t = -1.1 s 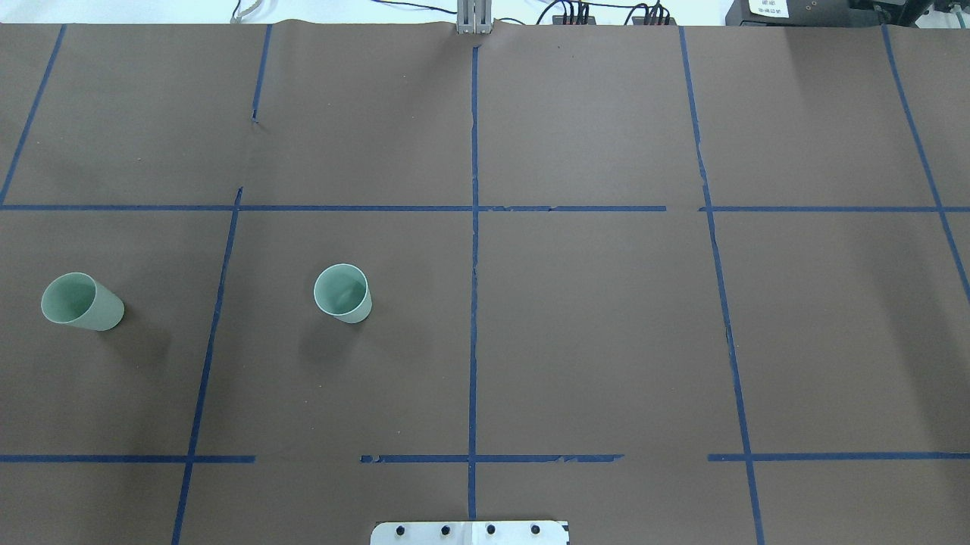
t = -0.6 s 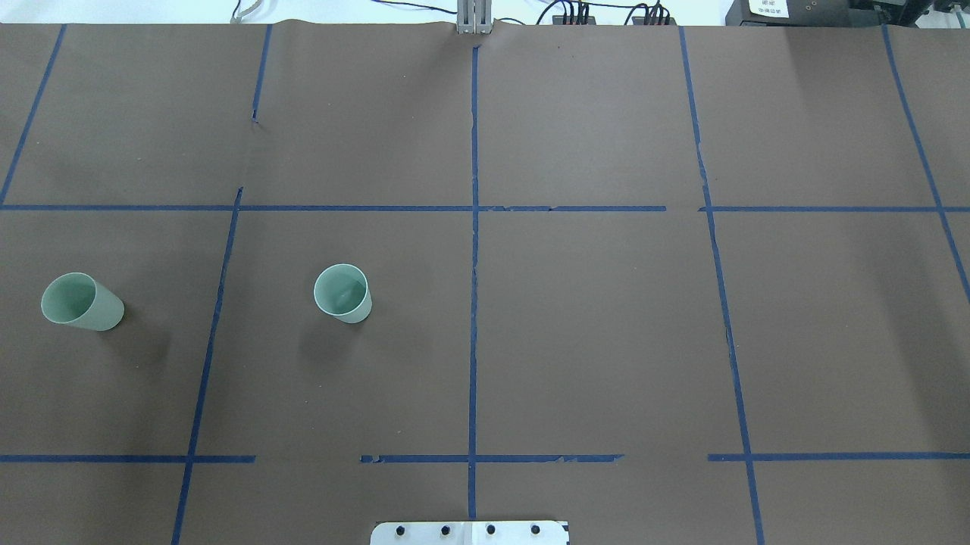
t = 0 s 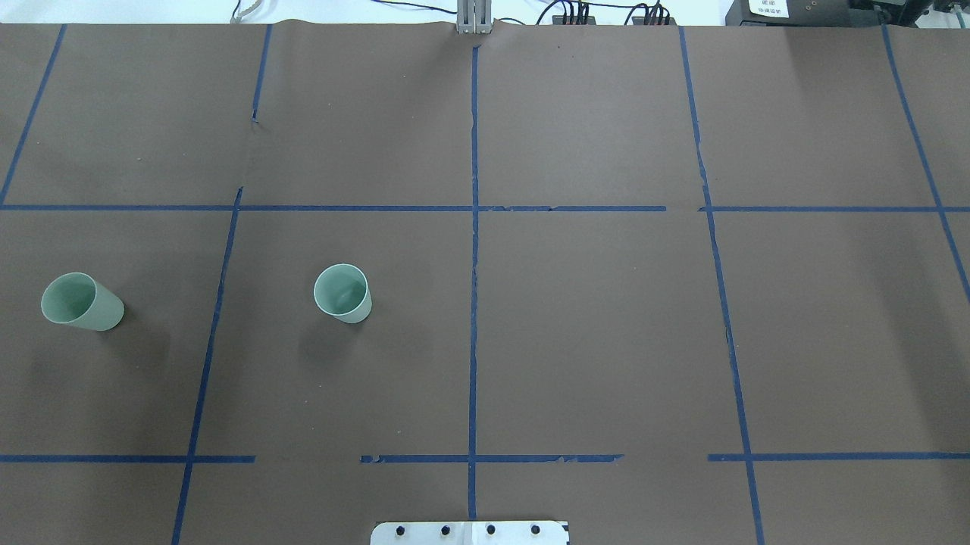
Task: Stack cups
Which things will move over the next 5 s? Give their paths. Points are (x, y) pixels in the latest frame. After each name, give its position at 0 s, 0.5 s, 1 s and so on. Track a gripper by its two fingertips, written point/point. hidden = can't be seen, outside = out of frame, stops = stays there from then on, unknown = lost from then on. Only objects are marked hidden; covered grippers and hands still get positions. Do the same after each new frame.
mint green cup: (82, 303) (82, 303) (82, 303) (82, 303) (82, 303) (88, 302) (107, 292) (158, 248) (244, 219) (305, 241) (327, 263)
black robot gripper: outside outside (39, 247)/(0, 261) (58, 284)/(0, 298) (56, 302)/(28, 306) (58, 302)/(48, 305) (76, 290)/(67, 294) (127, 246)/(118, 251) (215, 220)/(205, 226) (280, 246)/(271, 252) (303, 269)/(294, 275)

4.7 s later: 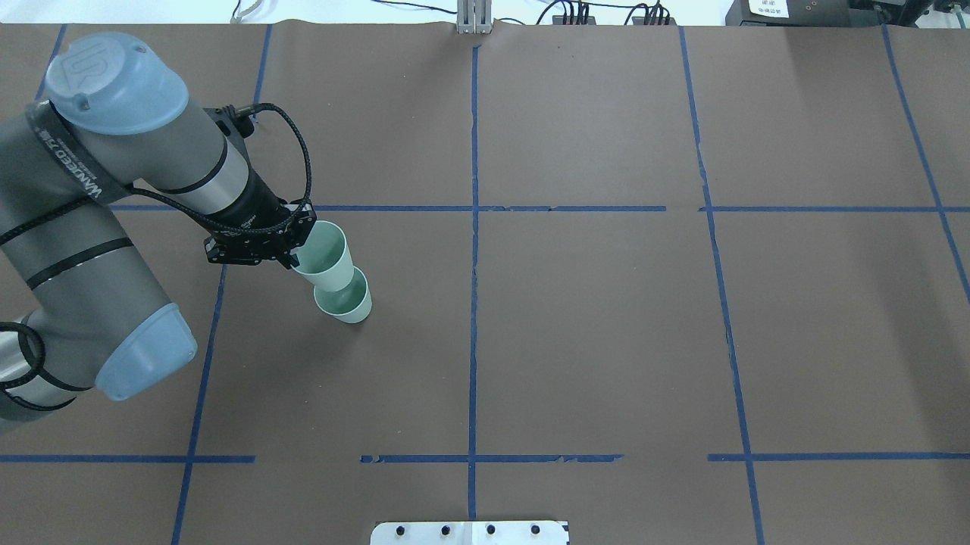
mint green cup: (323, 256) (330, 269) (335, 287) stops
black robot gripper: (299, 262)/(289, 268) (307, 272)/(293, 280) (321, 269)/(275, 289) (329, 261)/(259, 288) (247, 226)/(173, 240) (70, 206)/(0, 216) outside outside outside outside outside

